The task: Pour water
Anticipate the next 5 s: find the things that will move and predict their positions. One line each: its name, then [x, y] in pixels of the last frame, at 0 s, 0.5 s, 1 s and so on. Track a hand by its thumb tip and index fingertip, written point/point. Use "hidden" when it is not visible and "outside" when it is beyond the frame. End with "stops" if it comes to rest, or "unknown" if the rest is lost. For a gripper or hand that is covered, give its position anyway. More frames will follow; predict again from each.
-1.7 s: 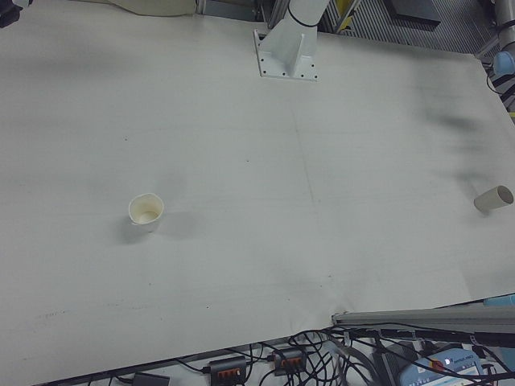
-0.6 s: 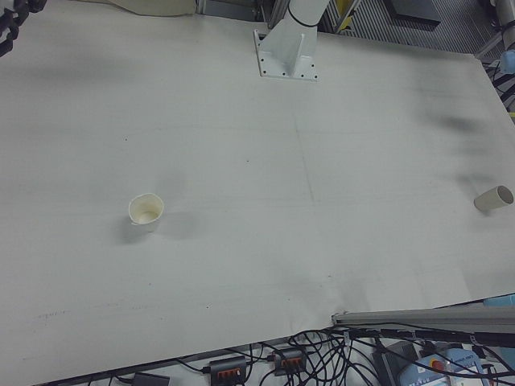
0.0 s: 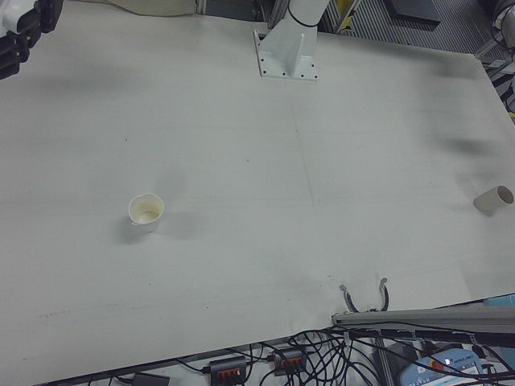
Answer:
left robot hand: [105, 0]/[19, 55] [102, 0]/[13, 48] [110, 4]/[9, 50] [134, 14]/[6, 66] [153, 26]/[9, 82] [159, 40]/[25, 101] [167, 52]/[45, 118] [178, 61]/[69, 130] [182, 66]/[83, 136] [186, 71]/[93, 143] [188, 75]/[96, 149]

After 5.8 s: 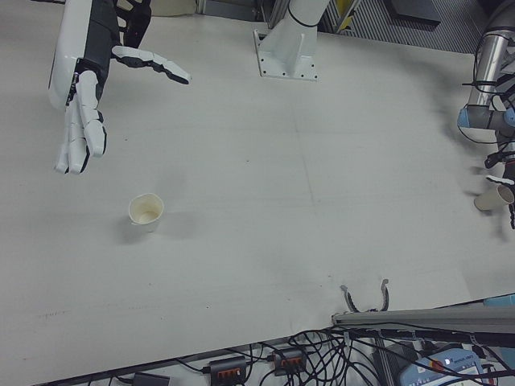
right robot hand: [486, 177]/[513, 225] [486, 177]/[513, 225] [486, 177]/[513, 225] [485, 176]/[513, 225] [480, 177]/[511, 226] [476, 178]/[508, 226] [476, 178]/[508, 226] [475, 179]/[506, 225] [475, 180]/[503, 224] [475, 180]/[501, 223] [474, 185]/[496, 217]

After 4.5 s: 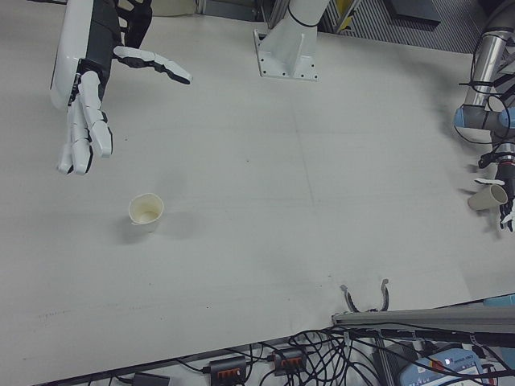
beige paper cup: [488, 198] [488, 198] [488, 199] [489, 199] [491, 198] [495, 194] [498, 189] [501, 185] [501, 183] [502, 180] [503, 178]
left robot hand: [192, 81]/[107, 157] [192, 81]/[107, 156] [192, 81]/[107, 156] [192, 83]/[105, 158] [189, 98]/[105, 175] [185, 131]/[110, 210] [182, 144]/[115, 219] [172, 157]/[108, 229] [145, 166]/[77, 239] [117, 176]/[47, 249] [120, 176]/[46, 243]
right robot hand: [475, 180]/[501, 223] [474, 185]/[496, 217] [474, 190]/[491, 211] [475, 192]/[490, 209] [478, 191]/[492, 207] [483, 188]/[497, 204] [487, 182]/[501, 198] [490, 178]/[504, 194] [491, 176]/[504, 192] stops

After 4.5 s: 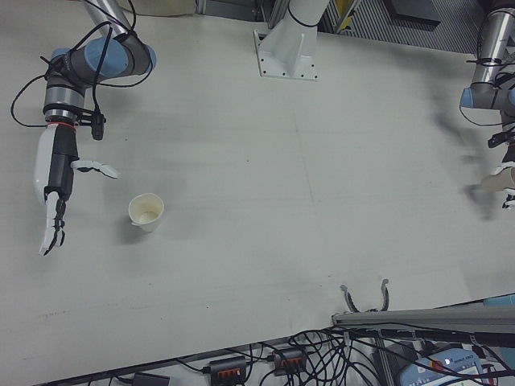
beige paper cup: [502, 180] [503, 178] [503, 177] [504, 175] [503, 172] stops
left robot hand: [117, 176]/[47, 249] [120, 176]/[46, 243] [122, 177]/[46, 237] [127, 178]/[49, 232] [139, 181]/[68, 232] [152, 185]/[86, 232] [158, 187]/[95, 233] [158, 188]/[95, 235] [157, 189]/[94, 237] [158, 194]/[97, 240] [160, 200]/[101, 245]
right robot hand: [492, 174]/[505, 190] [492, 172]/[505, 188] [493, 171]/[506, 186] [493, 169]/[506, 184] [493, 166]/[505, 182] stops

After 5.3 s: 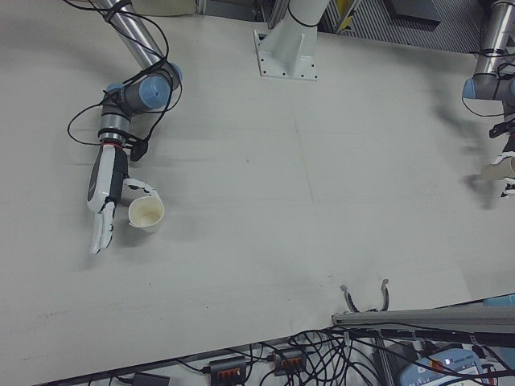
white paper cup: [146, 214] [149, 214] [152, 216] [156, 212] [158, 207] [164, 200] [175, 191] [185, 181] [210, 161] [243, 135] [274, 125]
beige paper cup: [501, 169] [501, 169] [501, 170] [501, 169] [502, 169] [499, 170] [492, 172] [485, 174] [447, 167] [388, 154] [359, 146]
left robot hand: [161, 203]/[104, 248] [170, 203]/[118, 249] [177, 203]/[142, 246] [179, 202]/[153, 236] [179, 202]/[157, 224] [184, 199]/[164, 214] [198, 191]/[175, 207] [212, 184]/[187, 199] [238, 165]/[215, 178] [272, 138]/[252, 149] [298, 125]/[291, 140]
right robot hand: [492, 163]/[504, 179] [491, 164]/[503, 179] [491, 164]/[503, 179] [491, 164]/[503, 179] [491, 163]/[504, 179] [489, 163]/[501, 179] [482, 164]/[492, 182] [474, 165]/[484, 184] [435, 155]/[442, 175] [377, 140]/[377, 158] [349, 132]/[349, 151]

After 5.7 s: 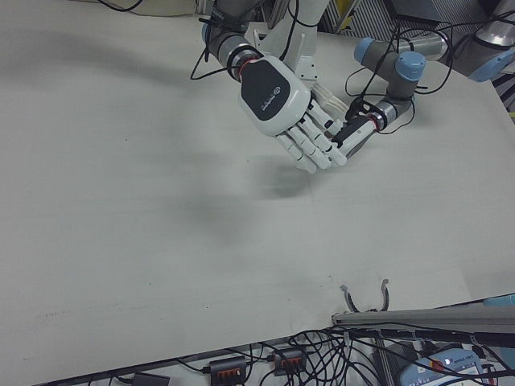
white paper cup: [314, 113] [310, 113] [307, 113] [305, 113] [272, 118] [230, 126] [188, 133] [132, 135] [136, 136] [141, 137] [145, 138]
beige paper cup: [322, 135] [323, 134] [323, 133] [325, 131] [365, 150] [417, 174] [468, 198] [498, 197] [502, 195] [507, 192] [510, 191]
left robot hand: [332, 109]/[341, 129] [327, 107]/[337, 125] [322, 105]/[333, 121] [321, 104]/[332, 121] [290, 114]/[293, 130] [251, 128]/[241, 142] [212, 142]/[189, 154] [161, 146]/[132, 161] [166, 146]/[136, 161] [171, 146]/[141, 161] [175, 146]/[144, 161]
right robot hand: [314, 122]/[312, 143] [315, 121]/[313, 142] [315, 121]/[313, 142] [317, 119]/[314, 140] [356, 138]/[356, 159] [406, 163]/[409, 183] [456, 188]/[463, 207] [486, 191]/[499, 206] [491, 189]/[504, 204] [496, 187]/[509, 201] [499, 185]/[513, 199]

